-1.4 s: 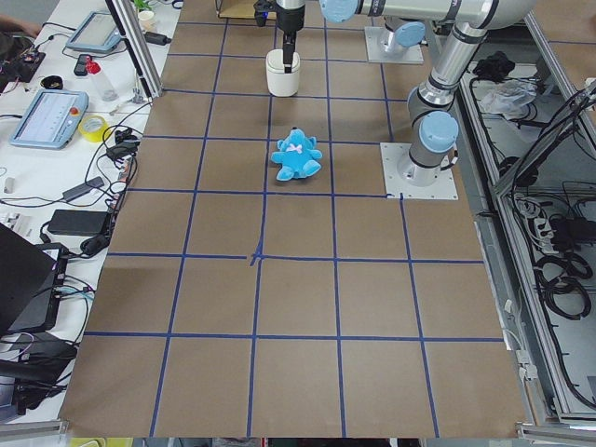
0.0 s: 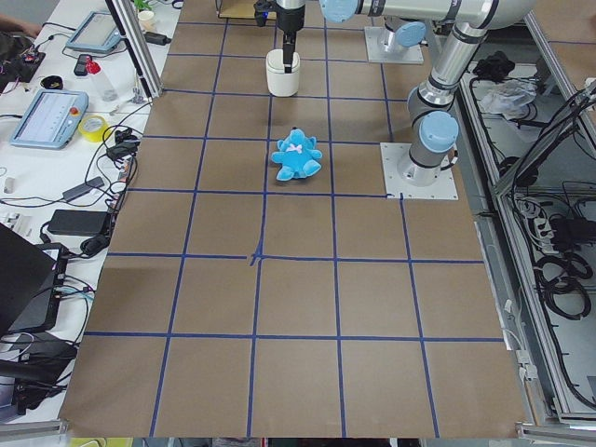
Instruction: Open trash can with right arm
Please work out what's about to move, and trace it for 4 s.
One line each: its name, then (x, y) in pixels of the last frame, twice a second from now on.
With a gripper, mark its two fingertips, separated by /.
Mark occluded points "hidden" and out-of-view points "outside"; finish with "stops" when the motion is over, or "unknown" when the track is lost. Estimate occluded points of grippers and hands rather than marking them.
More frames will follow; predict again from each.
left gripper: (281, 30)/(281, 30) (277, 32)/(277, 32) (273, 35)/(273, 35) (276, 41)/(276, 41) (279, 48)/(279, 48) (281, 50)/(281, 50) (281, 41)/(281, 41) (281, 34)/(281, 34) (281, 31)/(281, 31)

